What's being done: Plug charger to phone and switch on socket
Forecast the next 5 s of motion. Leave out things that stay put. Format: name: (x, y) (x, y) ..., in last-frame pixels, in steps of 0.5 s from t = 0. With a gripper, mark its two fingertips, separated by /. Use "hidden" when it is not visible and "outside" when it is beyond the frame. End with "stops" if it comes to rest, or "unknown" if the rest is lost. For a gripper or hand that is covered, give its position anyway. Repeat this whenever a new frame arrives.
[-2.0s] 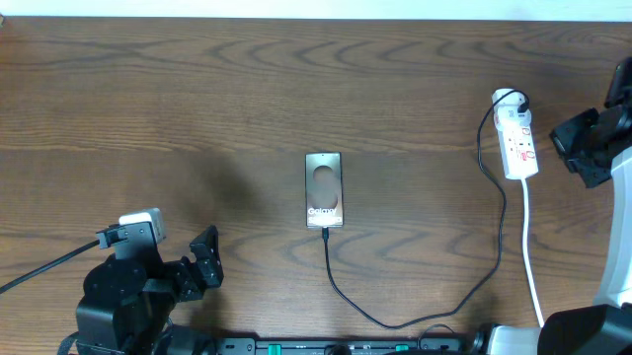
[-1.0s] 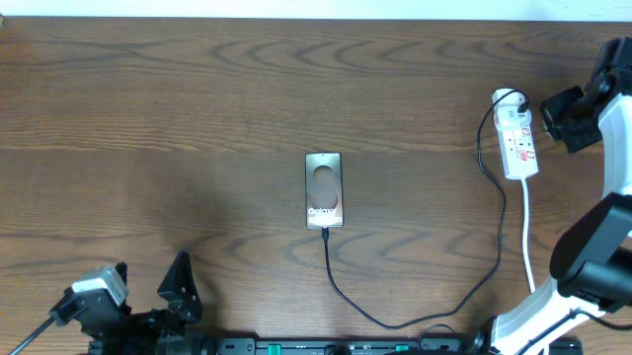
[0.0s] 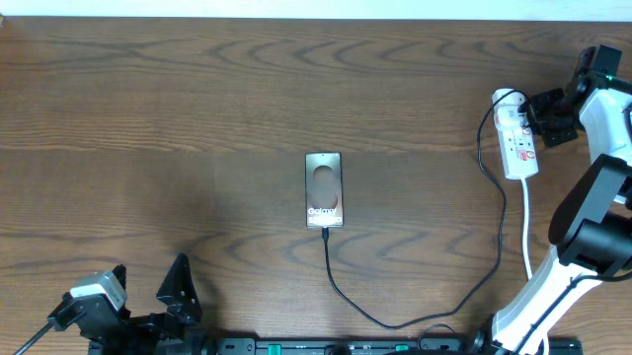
robot's right gripper: (530, 124)/(530, 124) (532, 124)/(532, 124) (538, 123)/(538, 123) (534, 122)/(534, 122) (533, 126)/(533, 126) (527, 128)/(527, 128) (528, 128)/(528, 128) (526, 128)/(526, 128) (525, 128)/(525, 128) (524, 130)/(524, 130) (513, 140)/(513, 140)

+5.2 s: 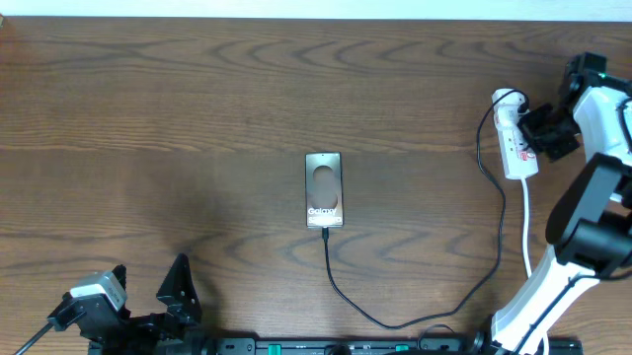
robot's left gripper: (125, 265)/(183, 255) (125, 265)/(183, 255) (113, 269)/(171, 252) (112, 292)/(170, 276) (117, 298)/(174, 282) stops
robot's right gripper: (530, 147)/(530, 147) (622, 81)/(622, 81) outside outside outside outside outside outside outside outside (585, 288)/outside

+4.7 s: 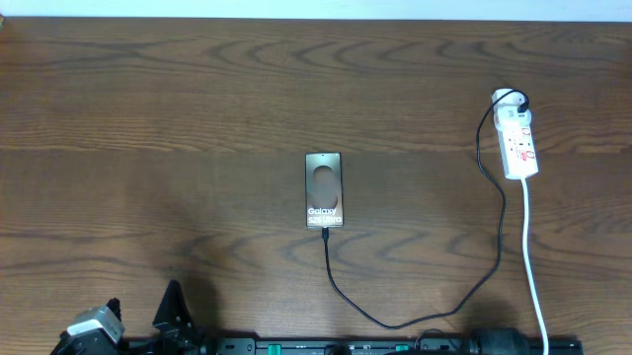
robot's right gripper: outside (550, 232)/(605, 236) (480, 206)/(498, 232) (479, 208)/(494, 235) (484, 206)/(498, 233) (500, 190)/(515, 209) (483, 194)/(522, 209) (476, 197)/(525, 206) (485, 198)/(538, 207) (484, 198)/(538, 207) (469, 200)/(526, 202)

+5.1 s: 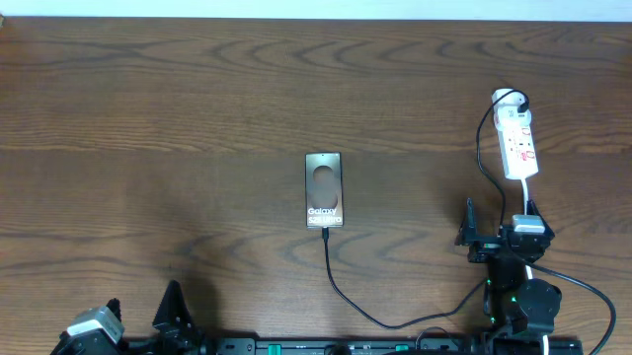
robot's left gripper: (117, 299)/(174, 282) (117, 299)/(174, 282) (116, 297)/(173, 280) (137, 236)/(191, 223) (154, 210)/(203, 200) (159, 202)/(212, 201) stops

